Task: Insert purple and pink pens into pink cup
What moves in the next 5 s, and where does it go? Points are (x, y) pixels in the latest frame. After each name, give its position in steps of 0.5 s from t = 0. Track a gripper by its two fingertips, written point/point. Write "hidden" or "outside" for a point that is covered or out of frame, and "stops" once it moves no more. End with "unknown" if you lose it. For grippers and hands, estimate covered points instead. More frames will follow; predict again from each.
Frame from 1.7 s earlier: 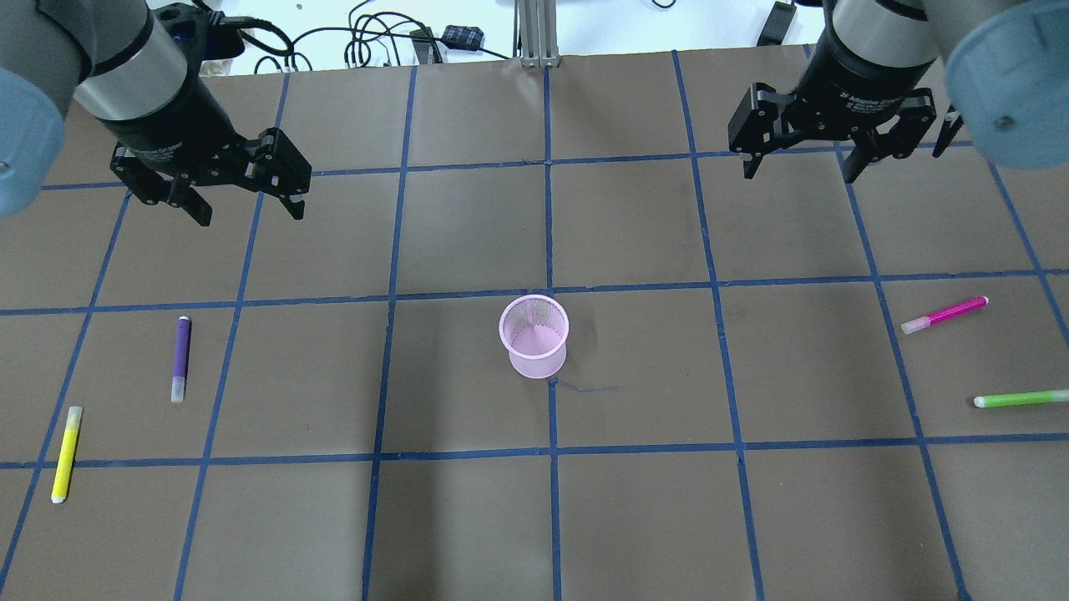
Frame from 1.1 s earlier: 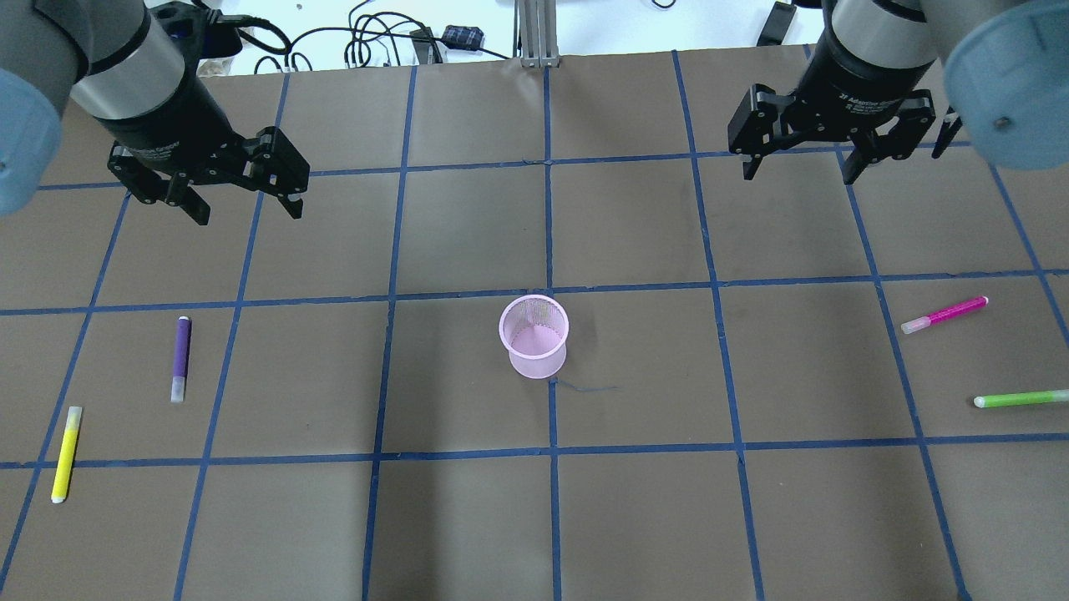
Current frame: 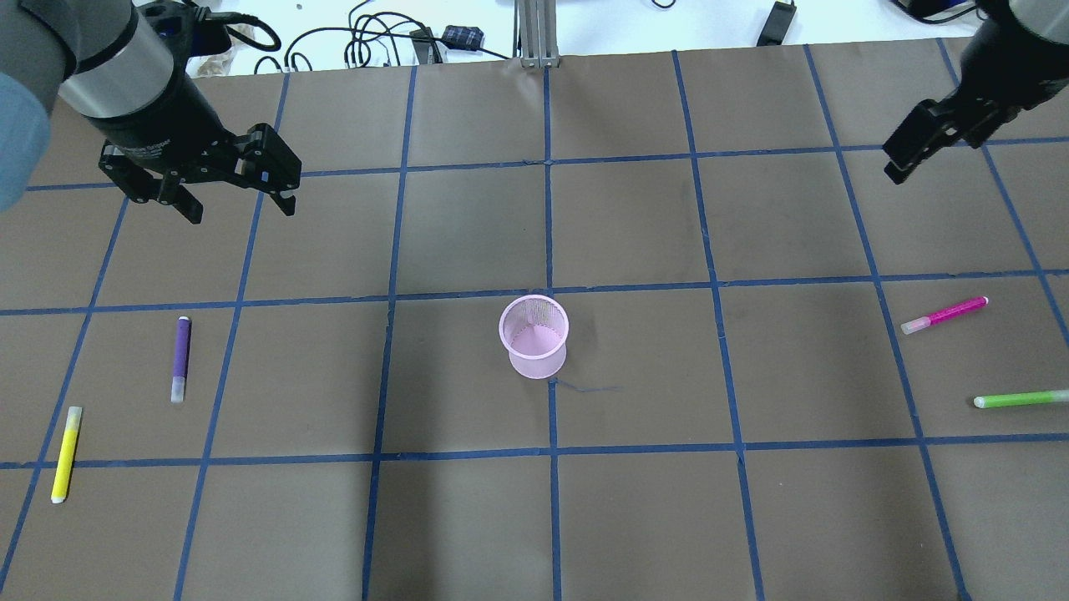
purple pen: (180, 359) (180, 359) (180, 359) (180, 359) (180, 359) (180, 359) (180, 359) (182, 358) (184, 358) (181, 351) (156, 321)
pink pen: (945, 314) (945, 314) (945, 314) (945, 314) (945, 314) (945, 314) (945, 314) (949, 311) (954, 308) (950, 300) (912, 274)
robot's left gripper: (206, 217)/(290, 210) (169, 217)/(252, 205) (86, 221)/(165, 205) (88, 266)/(157, 250) (117, 294)/(180, 279) (141, 309)/(201, 295) (153, 325)/(208, 312) (165, 333)/(207, 322) (175, 334)/(201, 327) (181, 330)/(191, 327) (152, 294)/(163, 292)
robot's right gripper: (894, 175)/(967, 142) (1002, 197)/(1048, 152) (1056, 222)/outside (1038, 251)/(1024, 198) (1011, 259)/(977, 208) (989, 290)/(952, 242) (987, 325)/(952, 280) (985, 325)/(959, 291) (977, 311)/(969, 301) (993, 296)/(986, 285) (972, 264)/(967, 251)

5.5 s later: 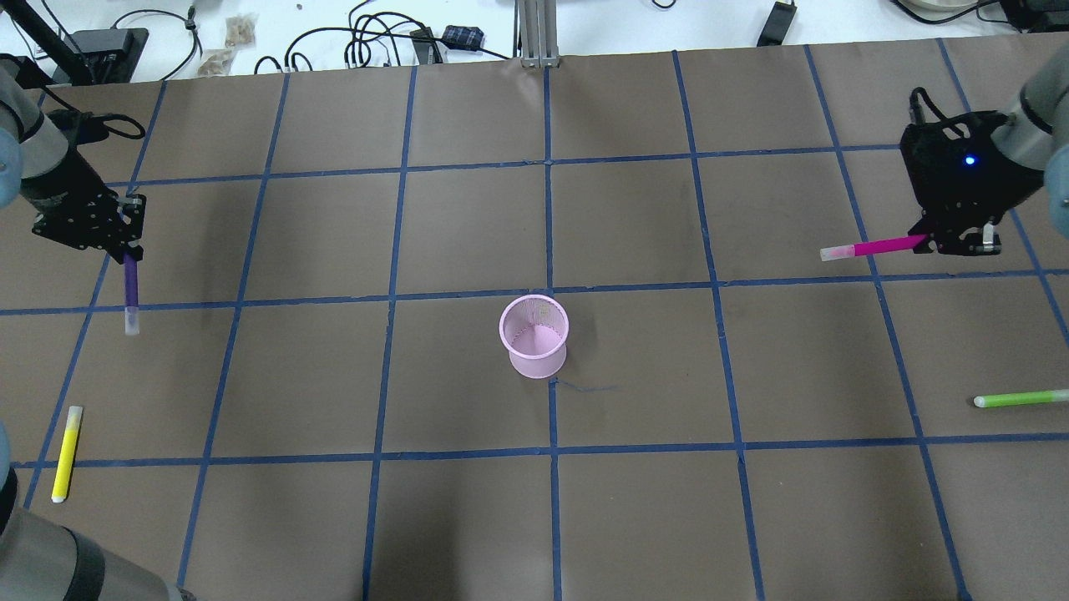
purple pen: (130, 290) (121, 278) (122, 276) (126, 275) (130, 274) (135, 270) (226, 220) (328, 212) (475, 230) (513, 263) (518, 288)
pink pen: (874, 247) (726, 255) (631, 286) hidden hidden (543, 334) stops
robot's left gripper: (121, 251)/(133, 248) (117, 243)/(130, 241) (120, 242)/(133, 240) (124, 238)/(137, 236) (128, 239)/(141, 238) (129, 233)/(142, 231) (211, 183)/(224, 180) (365, 154)/(377, 151) (465, 196)/(477, 191) (495, 226)/(506, 221) (499, 248)/(510, 243)
robot's right gripper: (889, 246)/(886, 233) (759, 257)/(759, 244) (661, 303)/(662, 289) (608, 313)/(608, 299) (591, 318)/(592, 303) (603, 294)/(607, 253) (663, 232)/(689, 162) (719, 193)/(782, 135) (700, 227)/(785, 203) (709, 211)/(801, 204) (727, 195)/(821, 195)

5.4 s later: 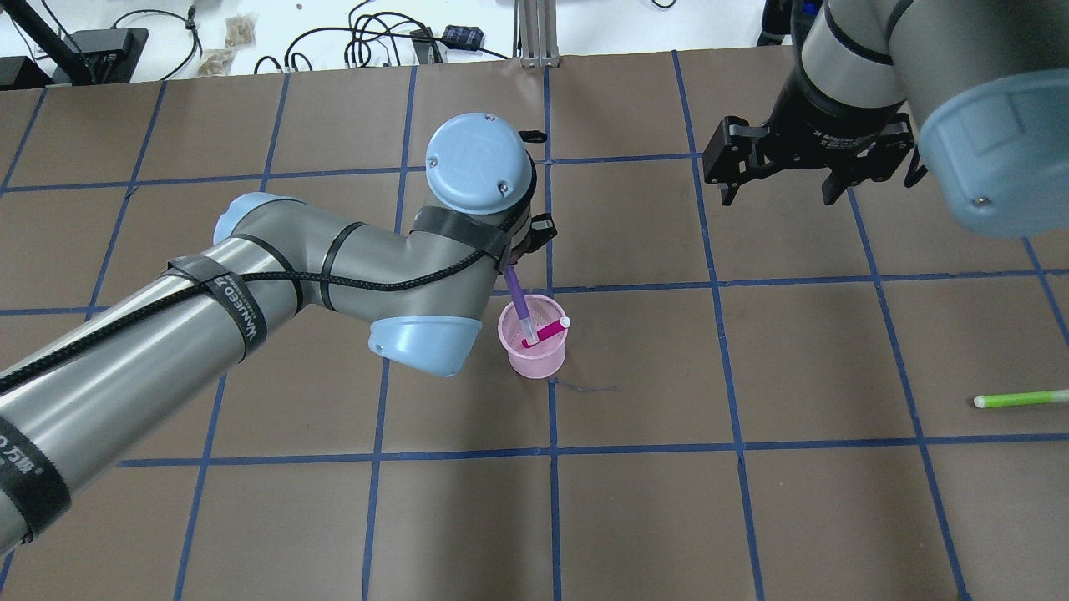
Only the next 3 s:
purple pen: (521, 305) (523, 311) (526, 324) stops
robot's left gripper: (499, 262)/(510, 258) (500, 268)/(513, 264) (484, 275)/(530, 259) (469, 264)/(532, 241) (390, 200)/(460, 180) (305, 188)/(382, 180) (215, 199)/(299, 187)

